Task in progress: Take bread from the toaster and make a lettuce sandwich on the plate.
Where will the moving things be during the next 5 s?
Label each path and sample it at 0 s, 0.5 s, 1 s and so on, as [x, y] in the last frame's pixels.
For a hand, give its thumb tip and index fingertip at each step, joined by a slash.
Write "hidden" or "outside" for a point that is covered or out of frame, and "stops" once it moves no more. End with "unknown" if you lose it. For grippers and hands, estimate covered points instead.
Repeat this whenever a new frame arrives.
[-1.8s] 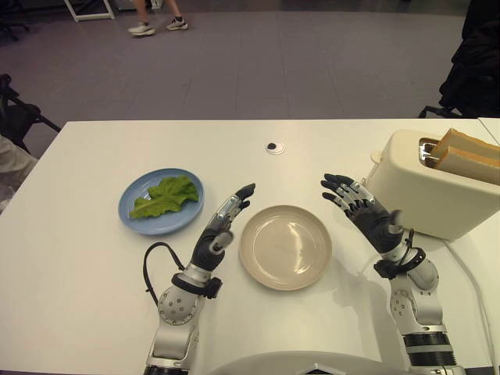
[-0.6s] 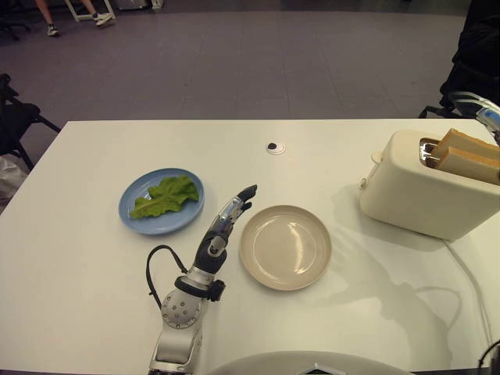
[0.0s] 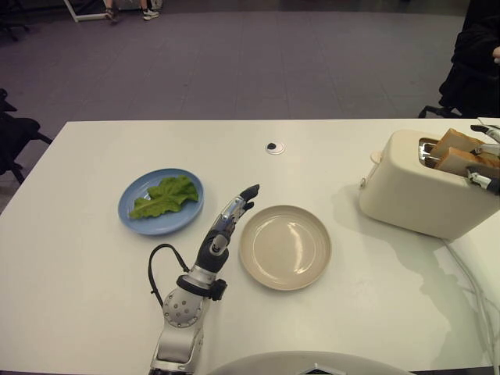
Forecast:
white bread slice: [466, 174] [462, 164] [367, 167] [331, 204] [295, 242] [287, 249] stops
green lettuce leaf: [166, 197] [166, 197] [166, 197] [166, 197] [166, 197] [166, 193] [167, 187] [197, 197] [247, 217] [296, 237] [292, 238]
left robot hand: [220, 238]/[258, 186] [220, 238]/[258, 186] [213, 234]/[250, 180] [194, 222]/[204, 179] [174, 211]/[158, 178] [162, 202]/[148, 179] [151, 193]/[146, 179] [176, 200]/[175, 190] [224, 218]/[226, 207] [273, 236]/[276, 224] [282, 252]/[280, 221]
right robot hand: [467, 170]/[472, 152] [471, 159]/[474, 141] [391, 150]/[383, 127] [354, 179]/[329, 156] [318, 208]/[276, 184] [314, 217]/[265, 191] [319, 222]/[266, 192] [334, 218]/[278, 186] [356, 208]/[299, 175] [378, 198]/[319, 164] [378, 199]/[318, 166]

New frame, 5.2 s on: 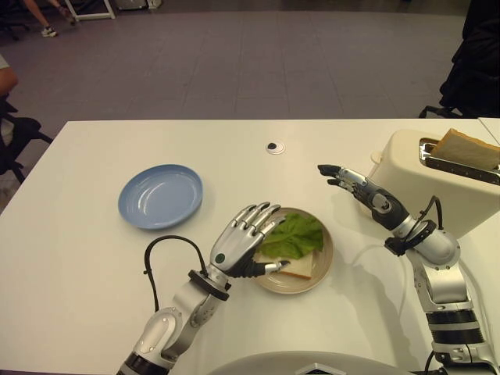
white bread slice: [287, 249] [287, 249] [287, 249] [288, 250] [288, 250] [288, 251] [291, 252] [296, 253] [297, 254] [298, 254] [290, 228]
white bread slice: [466, 159] [466, 159] [464, 152] [440, 155] [382, 189] [325, 223] [292, 242] [294, 240] [293, 243] [292, 245] [283, 219]
green lettuce leaf: [290, 237] [290, 237] [290, 237] [290, 238] [290, 238] [290, 239] [292, 239] [295, 238] [295, 237] [295, 237] [287, 212]
beige plate: [287, 250] [287, 250] [287, 250] [288, 250] [289, 251] [289, 252] [292, 253] [296, 256] [297, 255] [298, 253] [289, 226]
left robot hand: [289, 262]/[284, 219] [243, 244]/[255, 180] [240, 245]/[260, 183] [246, 252]/[263, 189] [264, 268]/[276, 203] [282, 284]/[288, 217] [292, 295]/[294, 230] [291, 299]/[291, 242] [291, 296]/[290, 225] [291, 294]/[289, 208] [277, 266]/[275, 212]
right robot hand: [377, 199]/[318, 166] [445, 141]/[444, 94] [463, 152]/[474, 128] [447, 152]/[452, 130] [389, 181]/[387, 160] [332, 210]/[322, 190] [298, 219]/[283, 209] [302, 199]/[281, 209] [338, 213]/[296, 195] [374, 227]/[311, 180] [342, 229]/[303, 198]

